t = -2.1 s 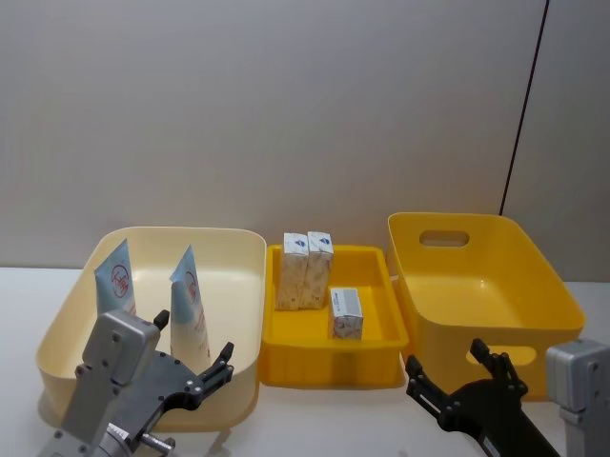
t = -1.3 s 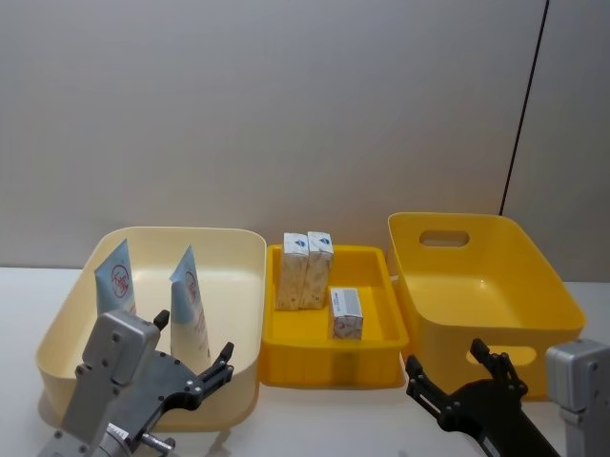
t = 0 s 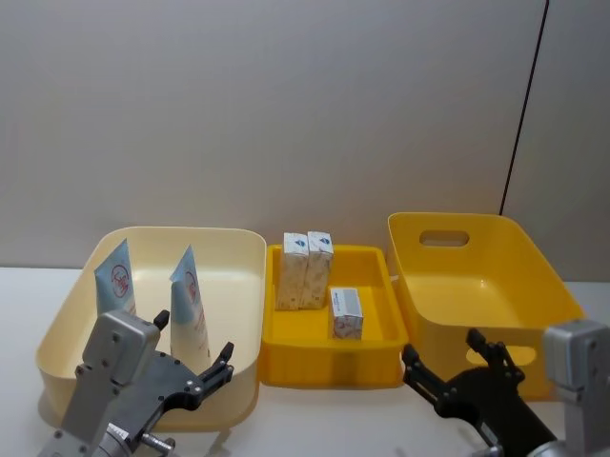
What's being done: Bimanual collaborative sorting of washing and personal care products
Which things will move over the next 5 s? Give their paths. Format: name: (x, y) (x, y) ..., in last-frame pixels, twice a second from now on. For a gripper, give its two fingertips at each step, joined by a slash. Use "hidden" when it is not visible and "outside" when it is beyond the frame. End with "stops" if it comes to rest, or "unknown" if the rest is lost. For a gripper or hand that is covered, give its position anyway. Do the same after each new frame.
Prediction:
small white printed carton: (345, 326) (345, 326) (345, 326) (345, 326) (345, 326) (344, 326) (340, 325) (335, 325) (333, 318) (331, 275) (377, 208)
robot's right gripper: (407, 348)/(470, 330) (382, 308)/(442, 294) (344, 307)/(402, 294) (325, 306)/(383, 293) (311, 313)/(368, 301) (308, 316)/(362, 305) (319, 314)/(349, 308) (321, 314)/(346, 309) (320, 310)/(345, 305) (315, 262)/(342, 256) (342, 183)/(370, 177)

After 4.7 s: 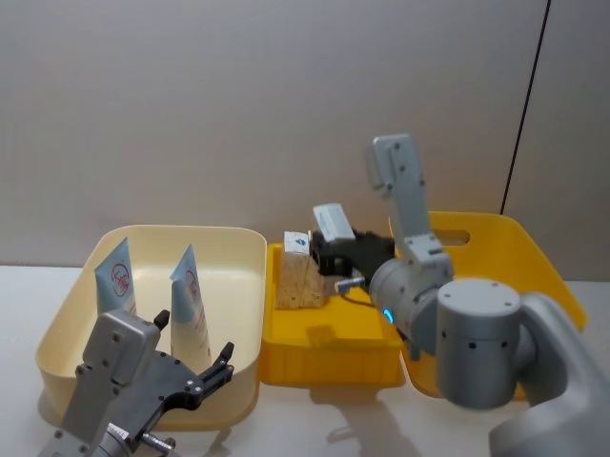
small white printed carton: (333, 250) (406, 180) (475, 147) (501, 186) (464, 266) (452, 308) (434, 309) stops
robot's left gripper: (166, 312)/(227, 344) (166, 312)/(227, 344) (166, 312)/(227, 344) (166, 312)/(227, 344) (166, 312)/(227, 344) (165, 312)/(227, 344) (164, 311)/(225, 343) (143, 304)/(204, 335) (137, 293)/(196, 323) (143, 280)/(200, 310) (146, 273)/(202, 302)
robot's right gripper: (318, 235)/(345, 229) (373, 151)/(403, 145) (476, 125)/(508, 120) (491, 175)/(521, 171) (460, 217)/(489, 214) (438, 231)/(491, 227) (433, 235)/(491, 232) stops

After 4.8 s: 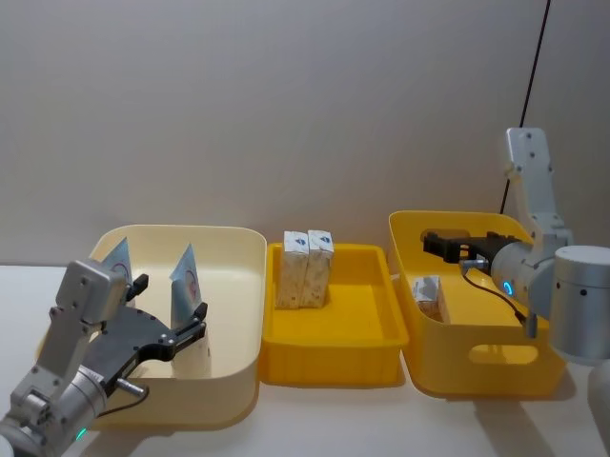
blue and white tube: (190, 317) (190, 317) (190, 317) (190, 317) (190, 317) (191, 317) (196, 318) (196, 320) (195, 319) (193, 310) (190, 256)
robot's left gripper: (145, 275)/(202, 304) (147, 272)/(203, 300) (147, 271)/(203, 299) (154, 271)/(209, 300) (166, 273)/(220, 303) (179, 278)/(216, 299) (190, 286)/(204, 294) (191, 287)/(202, 293) (191, 287)/(202, 293) (189, 280)/(200, 286) (183, 220)/(195, 227)

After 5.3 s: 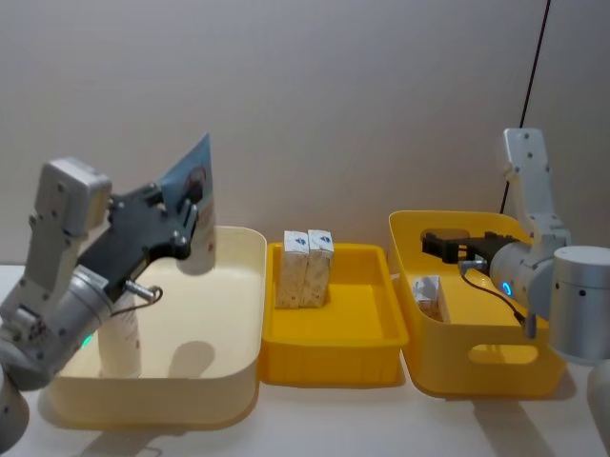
blue and white tube: (192, 208) (196, 166) (201, 157) (201, 156) (199, 158) (204, 160) (206, 163) (210, 165) stops
robot's left gripper: (182, 173)/(194, 180) (183, 133)/(196, 139) (186, 125)/(199, 131) (186, 122)/(199, 128) (183, 124)/(197, 130) (188, 128)/(201, 133) (191, 131)/(204, 137) (194, 134)/(207, 140) (197, 138)/(209, 144) stops
robot's right gripper: (430, 238)/(486, 233) (402, 229)/(457, 217) (356, 218)/(408, 193) (330, 229)/(378, 195) (298, 248)/(340, 208) (250, 258)/(288, 215) (225, 245)/(263, 201) (213, 239)/(250, 193) (208, 232)/(244, 183) (199, 232)/(234, 183) (194, 229)/(223, 189)

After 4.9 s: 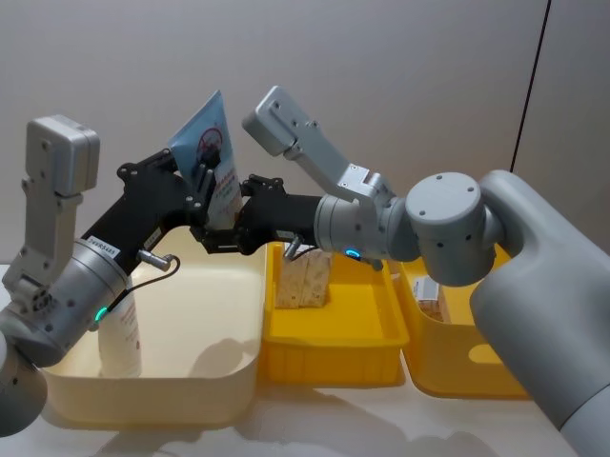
blue and white tube: (212, 169) (212, 169) (212, 169) (210, 169) (253, 158) (297, 146) (361, 147) (438, 159) (476, 173) (473, 201) (446, 245)
robot's left gripper: (198, 140)/(211, 146) (197, 140)/(210, 146) (197, 140)/(210, 146) (189, 133)/(223, 149) (174, 127)/(237, 157) stops
robot's right gripper: (194, 231)/(226, 186) (195, 225)/(218, 193) (194, 226)/(218, 194) (194, 226)/(217, 194) (214, 214)/(239, 184) (271, 194)/(299, 168) (346, 189)/(377, 169) (427, 201)/(460, 185) (471, 217)/(503, 205) (457, 225)/(487, 213) (446, 231)/(491, 212)

